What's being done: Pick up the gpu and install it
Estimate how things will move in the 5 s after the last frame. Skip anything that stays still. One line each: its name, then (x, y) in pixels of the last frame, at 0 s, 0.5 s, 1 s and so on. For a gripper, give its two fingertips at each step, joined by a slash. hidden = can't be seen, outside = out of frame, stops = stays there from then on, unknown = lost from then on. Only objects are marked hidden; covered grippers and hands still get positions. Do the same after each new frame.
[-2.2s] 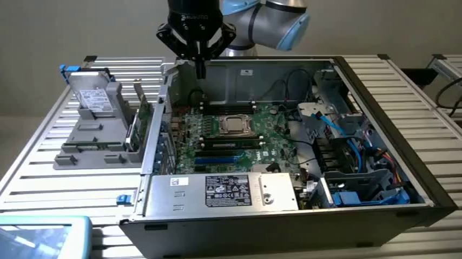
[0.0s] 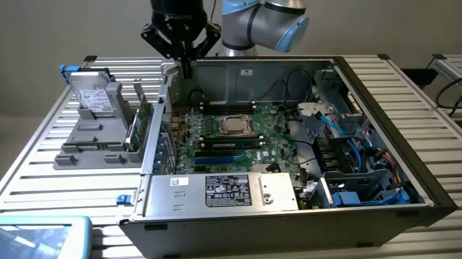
gripper: (186, 75)/(185, 75) (174, 75)/(173, 75) (162, 75)/(161, 75) (149, 75)/(148, 75) (137, 76)/(136, 76) (125, 75)/(124, 75) (116, 74)/(115, 74) (112, 74)/(111, 74) stops

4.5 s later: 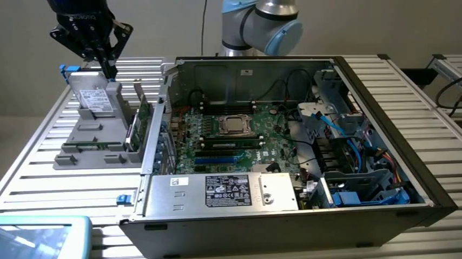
gripper: (112, 74)/(111, 74) (114, 74)/(109, 74) (119, 74)/(104, 74) (122, 76)/(101, 77) (123, 80)/(102, 81) (123, 84)/(103, 84) (125, 88)/(105, 87) (122, 91)/(103, 90) (123, 91)/(104, 91) (125, 94)/(106, 94) (129, 97)/(110, 97)

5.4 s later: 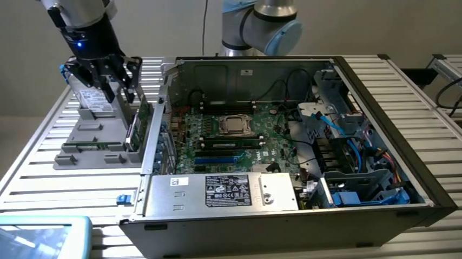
gripper: (130, 99)/(112, 98) (132, 101)/(113, 101) (132, 102)/(114, 103) (133, 104)/(115, 105) (134, 107)/(116, 108) (135, 110)/(117, 111) (135, 112)/(117, 114) (136, 113)/(118, 115) (137, 116)/(120, 118) (139, 118)/(121, 119) (140, 119)/(123, 121)

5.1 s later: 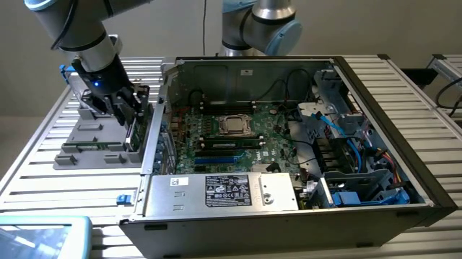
gripper: (140, 120)/(123, 121) (141, 122)/(124, 122) (142, 122)/(125, 123) (143, 124)/(126, 124) (143, 125)/(127, 125) (144, 126)/(128, 126) stops

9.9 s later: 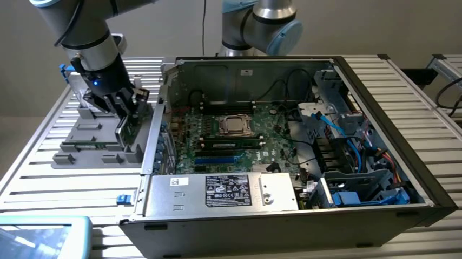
green graphics card: (132, 119) (131, 119) (129, 114) (126, 108) (123, 100) (120, 92) (117, 83) (115, 76) (121, 69) (126, 62) (132, 56)
gripper: (134, 121)/(126, 121) (133, 121)/(126, 121) (132, 116)/(124, 116) (129, 109)/(121, 108) (126, 101)/(118, 101) (123, 93)/(114, 92) (120, 84)/(111, 84) (117, 75)/(107, 74) (119, 66)/(109, 66) (124, 57)/(114, 57) (133, 52)/(123, 51)

